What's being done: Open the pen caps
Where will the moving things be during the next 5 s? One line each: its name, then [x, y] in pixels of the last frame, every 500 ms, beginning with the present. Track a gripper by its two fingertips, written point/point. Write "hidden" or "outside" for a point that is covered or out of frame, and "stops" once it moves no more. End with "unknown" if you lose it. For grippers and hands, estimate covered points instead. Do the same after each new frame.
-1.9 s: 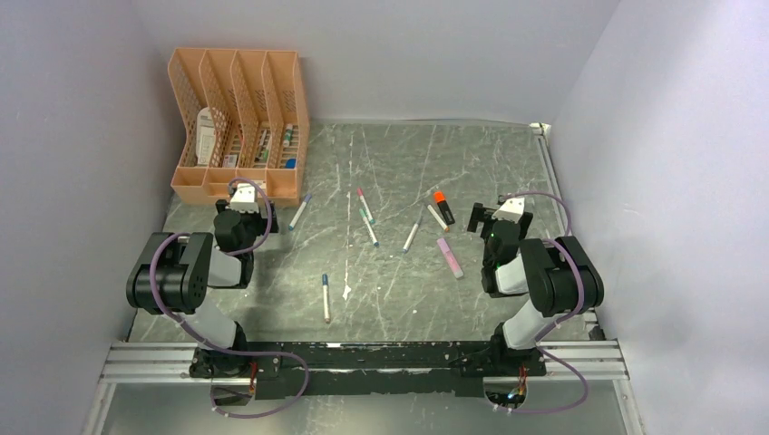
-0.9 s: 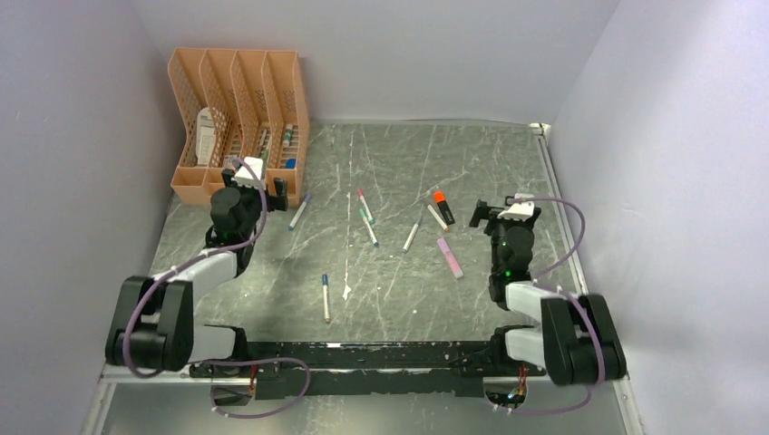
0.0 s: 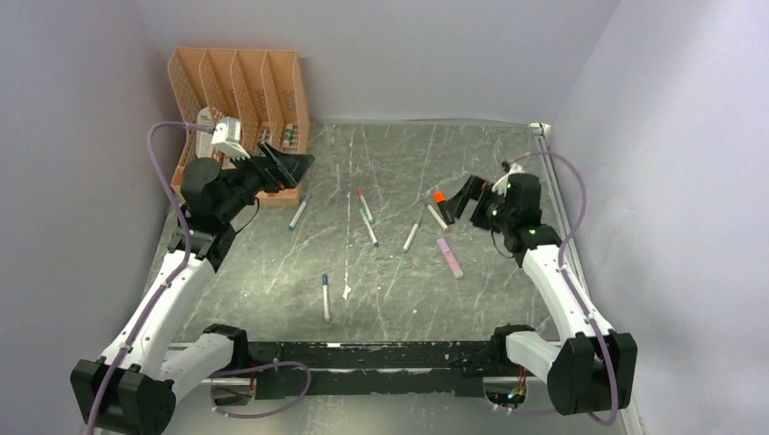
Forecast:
white marker (blue-capped): [326, 300] [326, 300] [326, 300] [326, 300] [326, 300] [326, 300] [331, 296] [349, 283] [368, 269] [380, 270] [386, 272]
blue pen cap: [324, 279] [324, 279] [324, 279] [324, 279] [324, 279] [324, 279] [330, 275] [349, 260] [368, 245] [378, 245] [381, 245]
robot's left gripper: [289, 159]/[311, 157] [296, 194]/[319, 190] [295, 246]/[317, 238] [283, 268]/[306, 258] [299, 279]/[319, 266] [309, 272]/[335, 266] [315, 277]/[333, 275] [326, 275]/[326, 275] [368, 237]/[368, 237] [380, 238]/[380, 238] [374, 237]/[379, 239]
robot's right gripper: [445, 204]/[473, 215] [418, 252]/[449, 255] [371, 286]/[396, 281] [351, 278]/[371, 274] [382, 262]/[398, 260] [391, 271]/[407, 269] [395, 276]/[410, 274] [396, 277]/[411, 275] [379, 272]/[403, 266] [373, 262]/[386, 257] [377, 258]/[378, 258]

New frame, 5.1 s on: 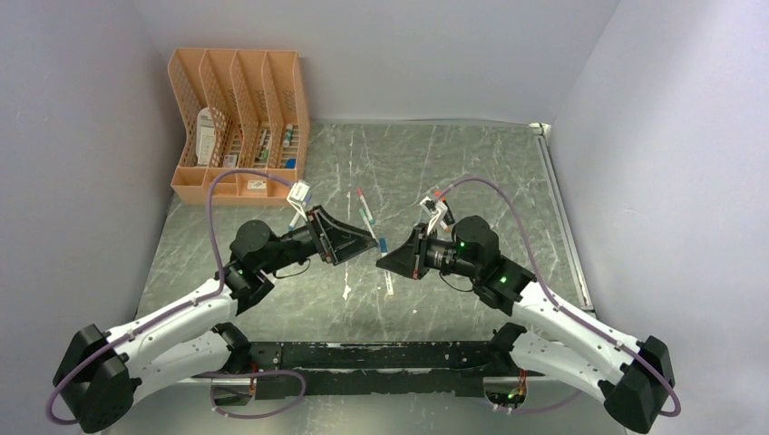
white marker (blue-capped): [387, 272] [387, 287] [381, 285] [379, 281] [379, 281] [380, 281] [381, 279] [383, 281] [383, 283] [383, 277] [382, 291]
blue pen cap: [382, 245] [379, 261] [374, 260] [373, 256] [373, 256] [374, 256] hidden hidden hidden hidden hidden
robot's left gripper: [370, 234]/[375, 240] [374, 246]/[374, 257] [378, 247]/[378, 256] [379, 252]/[379, 257] [380, 253]/[380, 254] [381, 254]/[381, 254] [380, 250]/[381, 251] [383, 252]/[384, 252] [383, 255]/[385, 255] [384, 251]/[386, 251] [390, 262]/[392, 262]
robot's right gripper: [379, 261]/[380, 260] [376, 278]/[377, 277] [370, 275]/[370, 274] [367, 270]/[367, 269] [367, 270]/[368, 269] [368, 270]/[369, 270] [370, 270]/[371, 269] [373, 272]/[374, 271] [373, 274]/[374, 274] [372, 269]/[374, 268] [378, 282]/[380, 282]

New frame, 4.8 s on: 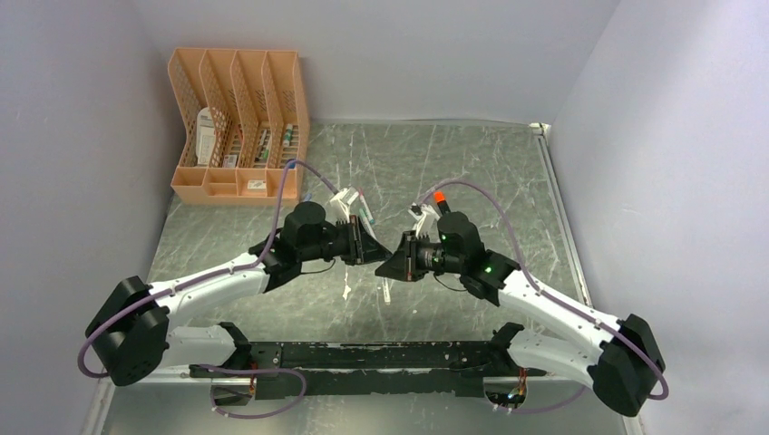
white marker (blue-capped): [386, 281] [378, 303] [374, 318] [382, 316] [402, 282] [394, 292] [389, 303] [387, 300] [386, 300] [386, 300] [378, 300]
robot's left gripper: [388, 253]/[390, 253] [389, 271]/[390, 271] [363, 217]/[365, 216] [356, 223]/[358, 222] [347, 266]/[350, 265] [356, 281]/[359, 281] [365, 277]/[368, 277] [368, 268]/[371, 267] [369, 263]/[372, 263] stops
robot's right gripper: [377, 272]/[379, 271] [376, 292]/[377, 292] [361, 343]/[362, 342] [377, 301]/[379, 301] [398, 276]/[401, 275] [382, 284]/[385, 283] [383, 293]/[385, 293] [382, 290]/[384, 290] [380, 290]/[383, 290] [378, 292]/[382, 291] [374, 292]/[380, 291]

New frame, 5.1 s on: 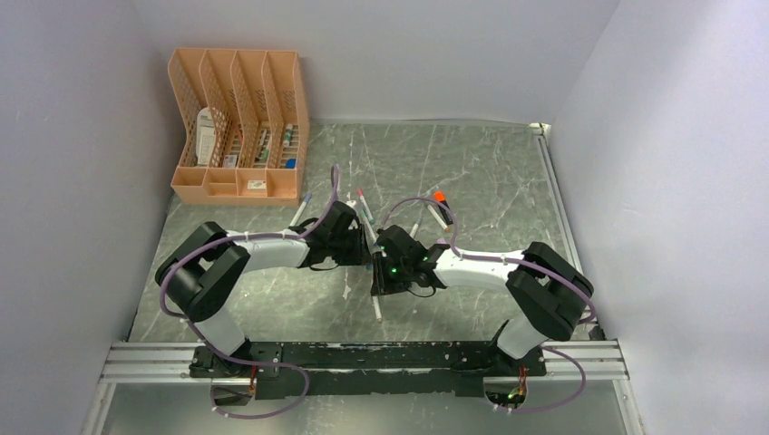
white marker (grey-capped): [411, 236] [411, 236] [411, 236] [411, 236] [411, 236] [412, 238] [411, 251] [393, 269] [379, 274] [367, 279] [364, 278]
grey pen cap: [419, 219] hidden hidden [419, 219] hidden hidden hidden [382, 245] [367, 251] [356, 257] hidden
robot's left gripper: [364, 262]/[372, 261] [346, 266]/[365, 265] [327, 245]/[358, 244] [314, 267]/[342, 265] [312, 273]/[341, 271] [313, 276]/[342, 274] [324, 270]/[350, 268] [348, 257]/[360, 258] [354, 252]/[361, 254] [355, 251]/[361, 251] [356, 250]/[356, 250]
robot's right gripper: [373, 292]/[380, 291] [375, 281]/[386, 279] [405, 225]/[420, 224] [391, 213]/[403, 212] [406, 231]/[419, 230] [409, 235]/[413, 235] [413, 234]/[415, 233] [394, 272]/[394, 272] [374, 272]/[375, 271] [364, 271]/[365, 270] [364, 271]/[365, 270]

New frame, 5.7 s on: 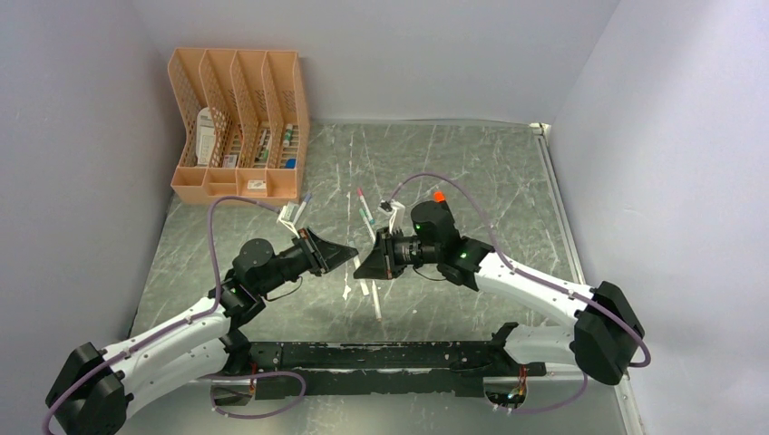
white marker (grey-capped): [361, 275] [364, 283] [367, 292] [376, 302] [385, 304] stops
robot's left gripper: [355, 250]/[356, 250] [354, 251]/[356, 251] [355, 246]/[357, 246] [336, 176]/[339, 175] [351, 238]/[354, 238] [356, 246]/[359, 246] [370, 245]/[373, 245] [384, 250]/[387, 250] [381, 259]/[384, 258] [378, 261]/[385, 260] [380, 246]/[390, 246]
robot's right gripper: [356, 274]/[357, 273] [354, 281]/[355, 280] [358, 279]/[359, 279] [375, 318]/[376, 318] [387, 304]/[389, 304] [386, 298]/[390, 298] [384, 300]/[390, 299] [398, 281]/[407, 281] [407, 285]/[416, 284] stops

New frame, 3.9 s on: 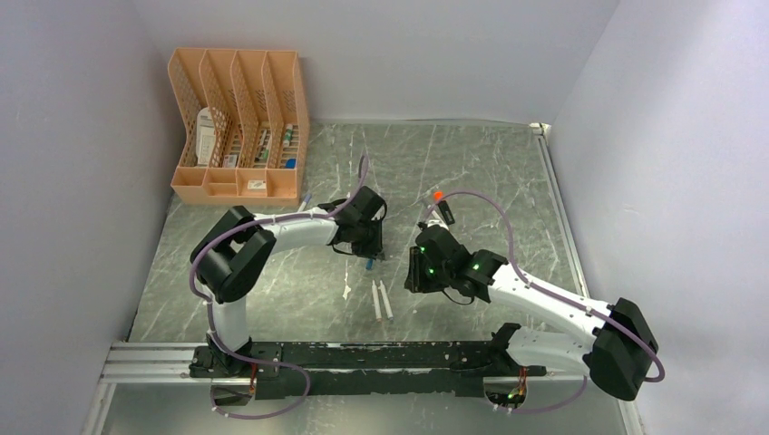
white marker (green-capped): hidden hidden hidden hidden [369, 227] [368, 227] [376, 218] [385, 230] [385, 261] [378, 267] [380, 268]
robot's left gripper: [380, 258]/[384, 258] [379, 260]/[386, 260] [377, 255]/[386, 254] [349, 221]/[380, 220] [305, 256]/[336, 253] [300, 259]/[331, 256] [308, 260]/[339, 257] [338, 254]/[361, 251] [360, 248]/[376, 245] [367, 243]/[381, 240] [377, 241]/[378, 241]
robot's right gripper: [407, 284]/[415, 283] [408, 287]/[417, 286] [409, 287]/[417, 287] [403, 251]/[412, 250] [369, 223]/[377, 221] [364, 237]/[376, 233] [374, 236]/[375, 236] [395, 240]/[397, 240] [388, 270]/[389, 270] [381, 278]/[382, 277] [381, 277]/[381, 277]

